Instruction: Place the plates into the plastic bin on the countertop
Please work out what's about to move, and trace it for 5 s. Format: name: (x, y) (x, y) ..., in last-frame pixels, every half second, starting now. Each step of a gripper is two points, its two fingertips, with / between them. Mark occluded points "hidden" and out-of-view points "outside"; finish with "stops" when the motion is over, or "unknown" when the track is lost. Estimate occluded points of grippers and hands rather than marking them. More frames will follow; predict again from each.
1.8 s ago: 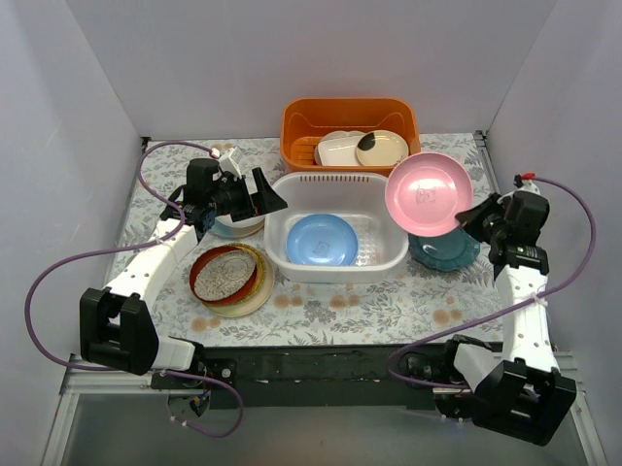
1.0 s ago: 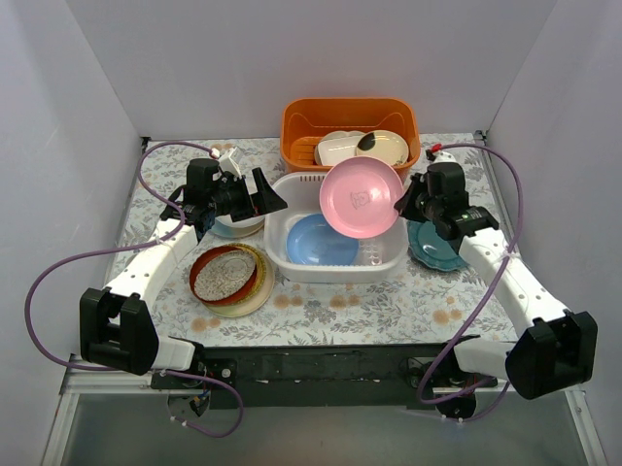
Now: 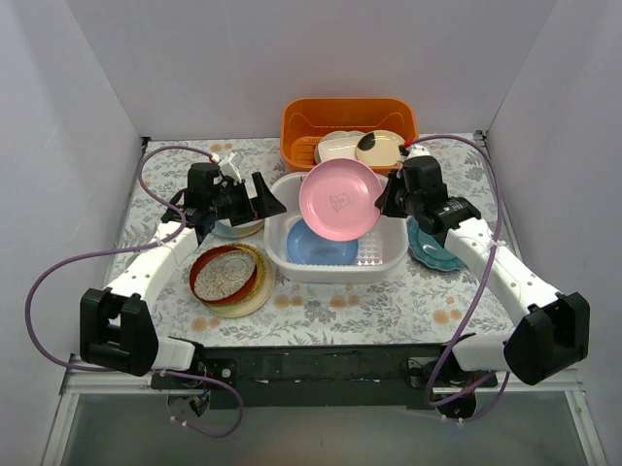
pink plate: (341, 199) (337, 203) (332, 217) (325, 225) (324, 233) (324, 235) (325, 240) stops
robot's right gripper: (378, 203)/(378, 203) (374, 205)/(374, 205) (365, 220)/(365, 220) (360, 224)/(360, 224) (357, 234)/(357, 234) (356, 236)/(356, 236) (335, 231)/(361, 226) (336, 219)/(364, 213) (340, 216)/(370, 210) (377, 202)/(408, 202) (409, 208)/(439, 214)

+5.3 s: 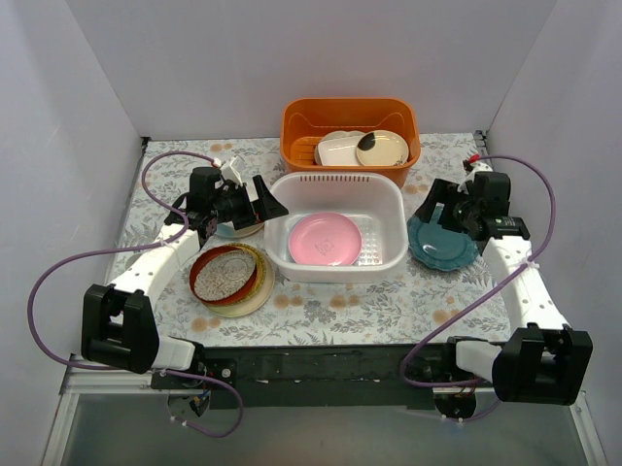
robot's right gripper: (418, 212)/(447, 219) (434, 231)/(458, 244) (453, 233)/(475, 251) (456, 245)/(469, 267) (460, 250)/(468, 272) (458, 251)/(464, 272) (461, 249)/(465, 270) (462, 247)/(465, 266) (458, 244)/(462, 259) (457, 253)/(457, 253) (457, 252)/(457, 252)

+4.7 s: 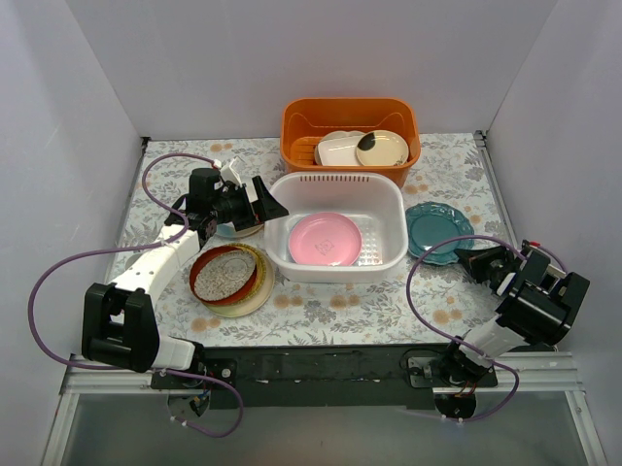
teal scalloped plate: (437, 233) (438, 232) (443, 232) (456, 214) (454, 199) (436, 189) (388, 198) (361, 205) (348, 210) (337, 218) (334, 224)
robot's right gripper: (457, 253)/(457, 253) (459, 249)/(459, 249) (464, 247)/(464, 247) (476, 234)/(476, 234) (484, 217)/(484, 217) (471, 202)/(471, 202) (414, 202)/(414, 202) (386, 206)/(386, 206) (376, 210)/(376, 210) (366, 215)/(366, 215) (364, 213)/(364, 213)

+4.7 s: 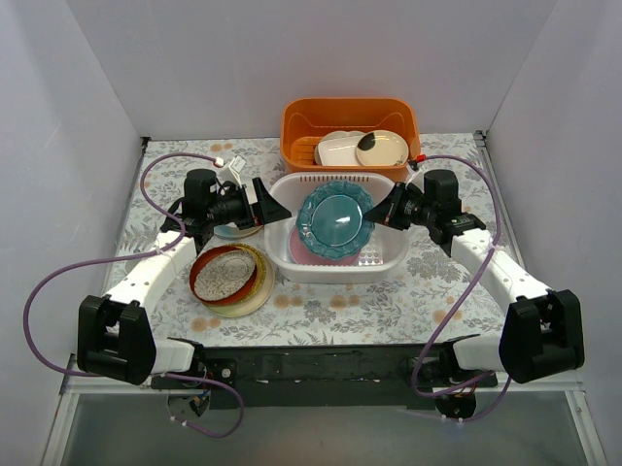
teal scalloped plate: (335, 219) (334, 228) (332, 235) (331, 236) (330, 238) stops
robot's left gripper: (271, 218)/(291, 213) (271, 220)/(291, 214) (271, 221)/(291, 215) (272, 221)/(292, 215) (272, 221)/(292, 215) (272, 221)/(291, 215) (260, 221)/(284, 214) (248, 227)/(274, 216) (228, 225)/(249, 203) (214, 231)/(230, 205) (221, 236)/(234, 214)
robot's right gripper: (365, 215)/(365, 215) (363, 215)/(363, 215) (359, 231)/(359, 231) (356, 232)/(356, 232) (353, 232)/(363, 233) (346, 217)/(368, 218) (342, 208)/(364, 207) (335, 212)/(357, 210) stops

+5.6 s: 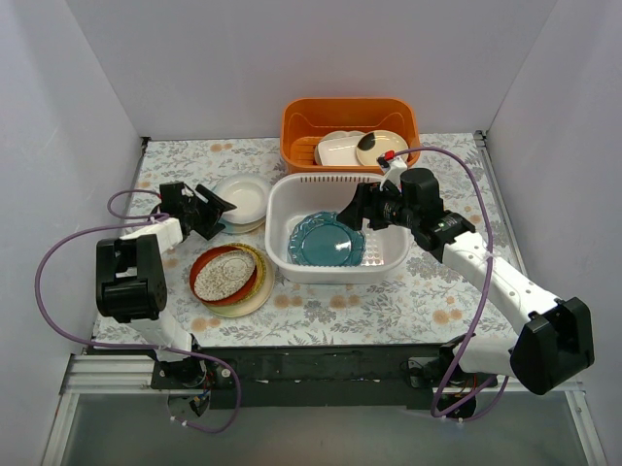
white deep plate: (242, 199) (242, 199) (243, 198) (243, 198) (236, 196) (228, 187) (224, 182) (227, 176) (234, 167) (251, 168) (273, 176)
robot's left gripper: (224, 224)/(234, 207) (226, 222)/(235, 206) (232, 221)/(236, 213) (235, 214)/(236, 211) (227, 215)/(229, 213) (218, 204)/(219, 202) (214, 201)/(215, 198) (216, 197)/(218, 195) (218, 186)/(220, 184) (227, 187)/(229, 185) (257, 196)/(259, 194)

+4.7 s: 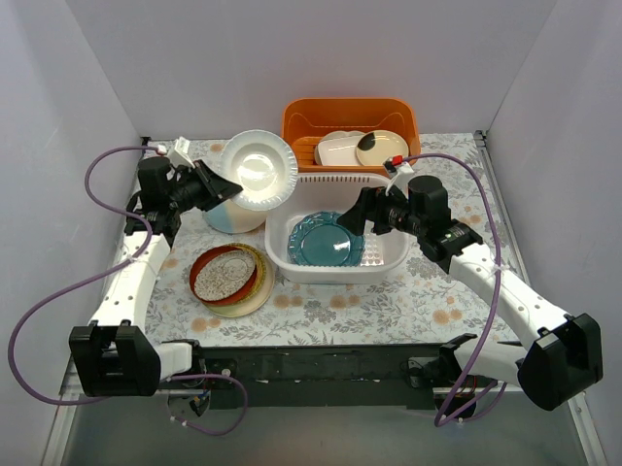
white deep plate: (259, 170) (282, 179) (305, 189) (320, 200) (320, 208) (330, 227) (332, 235) (331, 237) (325, 239) stops
robot's left gripper: (239, 188)/(241, 187) (263, 198)/(265, 197) (284, 200)/(287, 199) (297, 209)/(299, 209) (296, 215)/(299, 214) (308, 236)/(311, 235) (311, 241)/(314, 240) (300, 238)/(318, 237) (292, 219)/(321, 220) (273, 206)/(305, 205) (238, 219)/(267, 210)
robot's right gripper: (338, 219)/(362, 215) (341, 220)/(365, 215) (350, 220)/(375, 215) (353, 220)/(379, 216) (340, 221)/(364, 216) (342, 217)/(366, 212) (346, 219)/(370, 214) (342, 222)/(367, 218) (344, 224)/(369, 219) (340, 226)/(363, 222) (340, 230)/(363, 225)

